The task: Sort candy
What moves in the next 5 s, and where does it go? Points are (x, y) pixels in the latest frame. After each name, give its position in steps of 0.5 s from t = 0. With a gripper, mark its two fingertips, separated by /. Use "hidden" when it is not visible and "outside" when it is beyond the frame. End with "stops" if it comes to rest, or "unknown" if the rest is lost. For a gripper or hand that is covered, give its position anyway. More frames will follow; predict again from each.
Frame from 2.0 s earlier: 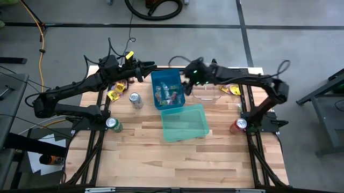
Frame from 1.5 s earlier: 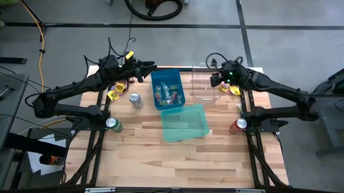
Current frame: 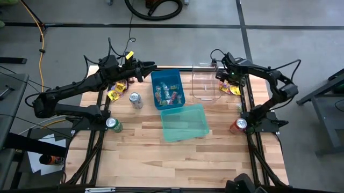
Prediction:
yellow candy packet: (225, 84) hidden hidden (200, 69) (194, 84) (187, 110) (187, 127) (188, 130) stops
robot's left gripper: (155, 63)/(157, 66) (155, 63)/(157, 66) (155, 63)/(157, 66) (155, 64)/(157, 67) (155, 64)/(157, 67) (155, 64)/(157, 67) (155, 64)/(157, 67) (155, 64)/(157, 67) (156, 69)/(158, 73) (118, 74)/(126, 76) (115, 82)/(123, 83)
robot's right gripper: (223, 82)/(229, 84) (226, 84)/(227, 84) (227, 75)/(227, 75) (203, 72)/(203, 72) (199, 81)/(199, 81) (189, 114)/(189, 114) (189, 123)/(189, 118) (184, 88)/(187, 81) (185, 85)/(187, 79) (186, 85)/(189, 78) (187, 85)/(190, 79)

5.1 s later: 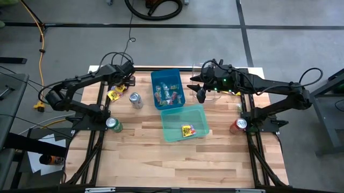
yellow candy packet: (120, 87) (121, 88) (129, 85) (137, 83) (147, 83) (159, 96) (170, 108) (177, 120) (178, 124) stops
robot's left gripper: (116, 83)/(124, 84) (115, 86)/(123, 85) (121, 90)/(122, 90) (129, 74)/(129, 74) (148, 84)/(148, 84) (158, 91)/(158, 91) (173, 110)/(173, 110) (178, 116)/(178, 118) (175, 89)/(175, 96) (164, 80)/(164, 86) (163, 78)/(164, 84)

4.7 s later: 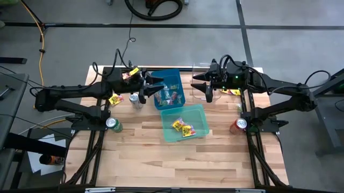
yellow candy packet: (234, 90) (234, 90) (234, 90) (234, 90) (234, 90) (234, 90) (233, 65) (218, 78) (193, 101) (191, 110) (190, 114)
robot's left gripper: (164, 80)/(164, 86) (163, 78)/(164, 84) (164, 79)/(164, 85) (164, 79)/(164, 85) (164, 79)/(164, 85) (163, 79)/(164, 85) (163, 77)/(163, 82) (162, 73)/(163, 78) (163, 76)/(163, 81) stops
robot's right gripper: (191, 85)/(193, 78) (195, 79)/(199, 73) (228, 71)/(234, 71) (229, 84)/(234, 87) (234, 89)/(238, 94) (234, 94)/(237, 97) (234, 84)/(234, 84) (220, 69)/(220, 69) (194, 99)/(194, 99) (193, 105)/(193, 105) (191, 123)/(191, 123)

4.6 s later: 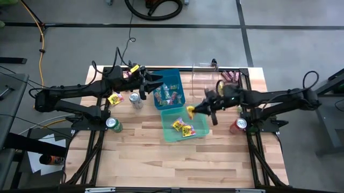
yellow candy packet: (190, 112) (190, 115) (189, 117) stops
small clear-wrapped candy: (239, 107) (239, 107) (239, 107) (239, 107) (239, 107) (239, 107) (233, 103) (218, 92) (203, 81) (187, 85) (169, 89)
robot's left gripper: (163, 77)/(163, 82) (163, 78)/(164, 83) (163, 78)/(164, 83) (163, 79)/(164, 84) (163, 79)/(164, 84) (163, 79)/(164, 85) (158, 73)/(160, 79) (154, 68)/(156, 73) (161, 78)/(162, 84) (157, 74)/(158, 80) (155, 75)/(157, 81)
robot's right gripper: (192, 111)/(192, 111) (190, 122)/(190, 122) (197, 121)/(197, 115) (228, 92)/(234, 88) (235, 102)/(242, 102) (236, 106)/(242, 106) (236, 106)/(236, 106) (221, 80)/(221, 80) (201, 79)/(201, 79) (188, 84)/(188, 84) (168, 90)/(169, 88)

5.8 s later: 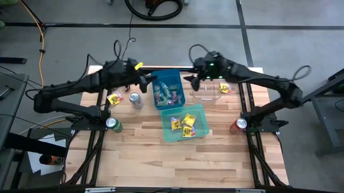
yellow candy packet: (115, 99) (115, 99) (115, 99) (115, 99) (116, 99) hidden (141, 75) (159, 95) (170, 106) (180, 117) (185, 123)
robot's left gripper: (153, 71)/(157, 75) (116, 77)/(123, 81) (110, 92)/(118, 93) (116, 96)/(122, 94) (114, 100)/(120, 100) (126, 88)/(126, 88) (144, 77)/(144, 77) (159, 95)/(159, 95) (166, 107)/(166, 107) (179, 121)/(179, 121) (179, 121)/(180, 126)
robot's right gripper: (184, 78)/(187, 72) (192, 77)/(195, 70) (192, 84)/(195, 78) (189, 83)/(192, 77) (189, 83)/(192, 77) (188, 82)/(191, 76) (184, 81)/(186, 75) (181, 90)/(181, 83) (187, 84)/(186, 78) (193, 81)/(194, 74) (193, 81)/(194, 75)

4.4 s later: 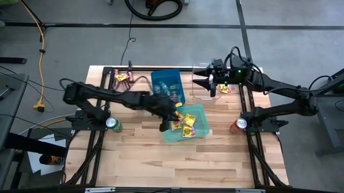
yellow candy packet: (178, 115) (184, 122) (187, 126) stops
yellow candy packet: (122, 77) (122, 77) (122, 77) (122, 77) hidden (122, 77) (122, 77) (122, 77) hidden hidden (157, 66)
robot's left gripper: (178, 119)/(178, 119) (179, 122)/(180, 126) (170, 99)/(171, 106) (155, 85)/(157, 91) (150, 81)/(153, 85) (130, 61)/(137, 63) (127, 67)/(132, 70) (120, 78)/(124, 81) (123, 79)/(124, 79) (137, 60)/(137, 60) (159, 75)/(159, 75)
robot's right gripper: (193, 81)/(194, 74) (193, 82)/(194, 75) (193, 77)/(194, 70) (192, 78)/(194, 72) (187, 88)/(188, 82) (188, 81)/(190, 76) stops

